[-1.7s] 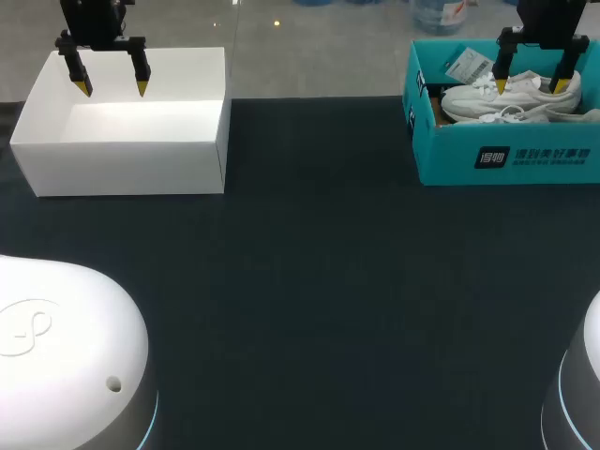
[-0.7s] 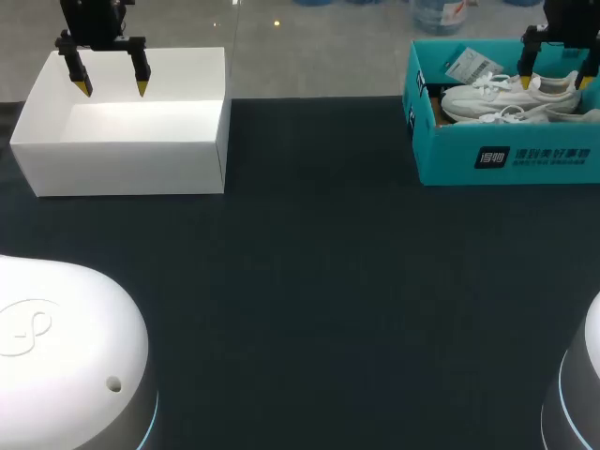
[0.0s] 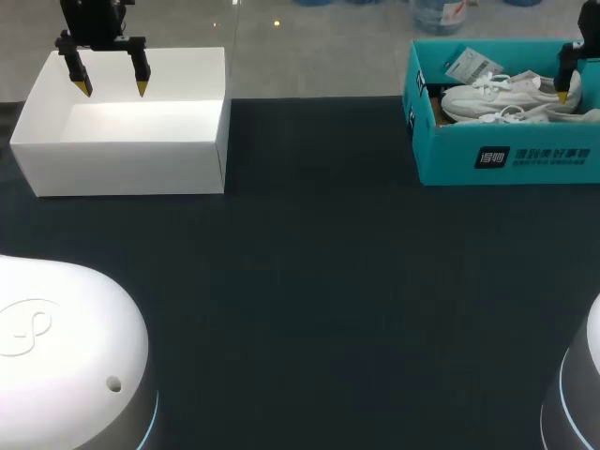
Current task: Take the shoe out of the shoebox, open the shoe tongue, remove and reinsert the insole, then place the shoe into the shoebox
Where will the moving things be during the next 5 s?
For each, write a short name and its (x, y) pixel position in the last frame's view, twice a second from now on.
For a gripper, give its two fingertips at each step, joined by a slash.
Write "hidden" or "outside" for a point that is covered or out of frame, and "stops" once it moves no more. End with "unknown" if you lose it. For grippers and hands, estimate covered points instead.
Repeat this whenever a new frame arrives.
white sneaker: (526, 134) (526, 134) (526, 134) (526, 134) (526, 134) (529, 131) (541, 114) (551, 76) (555, 56) (541, 52) (489, 82)
robot's right gripper: (564, 102)/outside (572, 100)/outside (570, 114)/outside (572, 128)/outside (571, 139)/outside (589, 141)/(596, 140) outside outside outside outside (573, 77)/(578, 76)

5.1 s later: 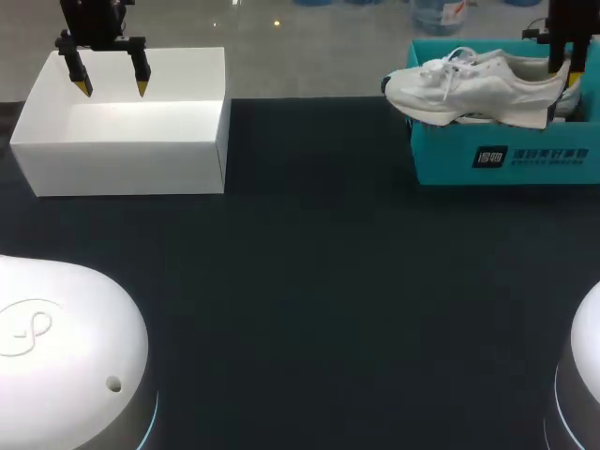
white sneaker: (477, 90) (413, 150) (389, 197) (364, 244) (354, 273) (352, 285) stops
robot's right gripper: (559, 88)/(564, 87) (497, 147)/(502, 147) (479, 194)/(484, 194) (456, 237)/(461, 238) (444, 266)/(449, 266) (435, 283)/(441, 283) (415, 253)/(459, 253) (434, 226)/(488, 224) (427, 228)/(479, 218) (440, 228)/(482, 202) (452, 239)/(472, 199)

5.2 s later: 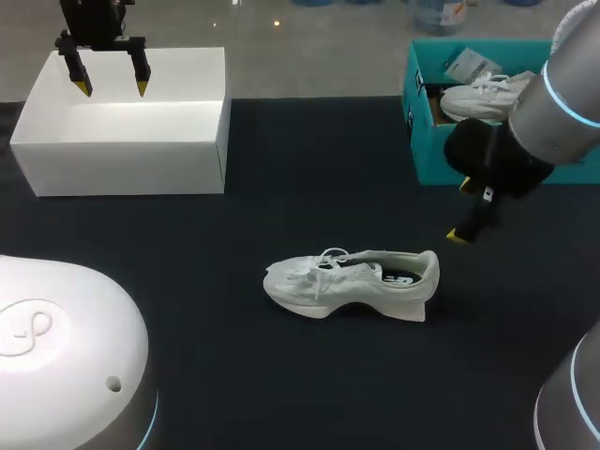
robot's right gripper: (455, 238)/(466, 195) (462, 258)/(453, 210) (475, 278)/(459, 230) (475, 278)/(459, 231) (467, 275)/(462, 231) (477, 294)/(472, 251) (482, 300)/(478, 256) (477, 300)/(474, 257) (444, 298)/(443, 257) (423, 302)/(423, 262) (413, 303)/(412, 262)

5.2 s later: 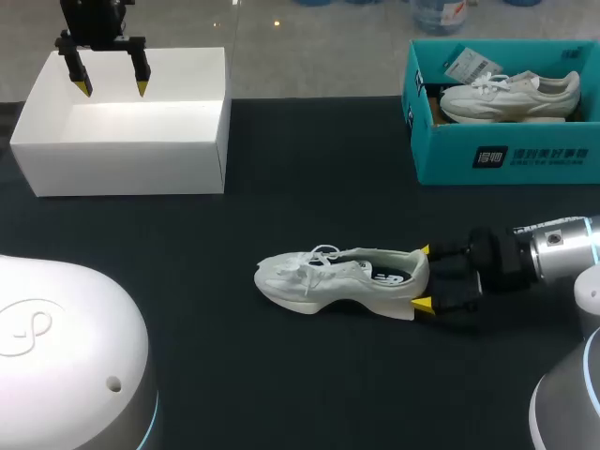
robot's left gripper: (93, 94)/(140, 94) (93, 94)/(140, 94) (93, 94)/(140, 94) (93, 94)/(140, 94) (93, 94)/(140, 94) (93, 94)/(140, 94) (93, 94)/(140, 94) (90, 94)/(139, 92) (124, 125)/(175, 124) (193, 184)/(245, 189) (246, 216)/(298, 223)
robot's right gripper: (413, 303)/(412, 264) (405, 305)/(408, 267) (397, 311)/(400, 273) (404, 308)/(404, 272) (411, 306)/(409, 270) stops

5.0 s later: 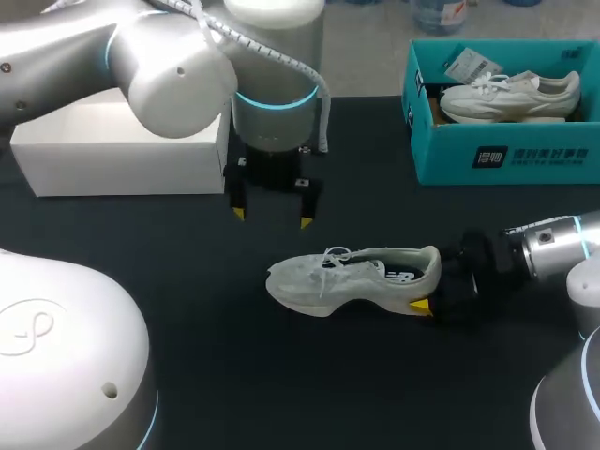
robot's left gripper: (246, 216)/(298, 223) (302, 237)/(354, 247) (340, 252)/(389, 263) (352, 249)/(400, 259) (339, 251)/(384, 263) (325, 246)/(372, 253) (327, 248)/(362, 252) (343, 255)/(346, 255) (323, 241)/(326, 241) (291, 253)/(294, 253) (279, 276)/(290, 277)

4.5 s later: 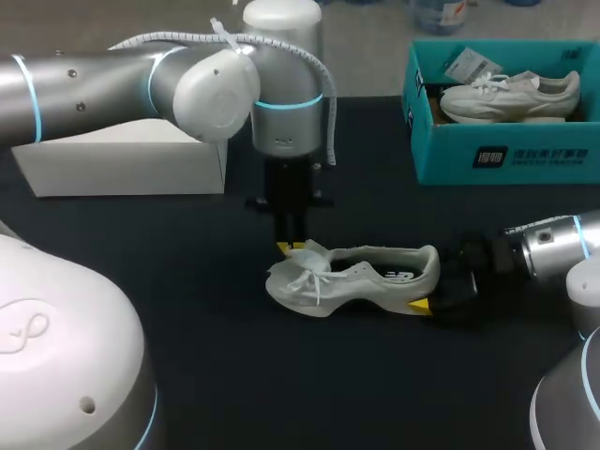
robot's left gripper: (291, 253)/(294, 253) (279, 276)/(290, 277) (277, 250)/(323, 259) (290, 230)/(329, 253) (315, 207)/(335, 242) (344, 202)/(346, 230) (364, 246)/(364, 247) (372, 246)/(372, 247) (389, 263)/(389, 264) (405, 269)/(405, 270) (389, 271)/(389, 272)

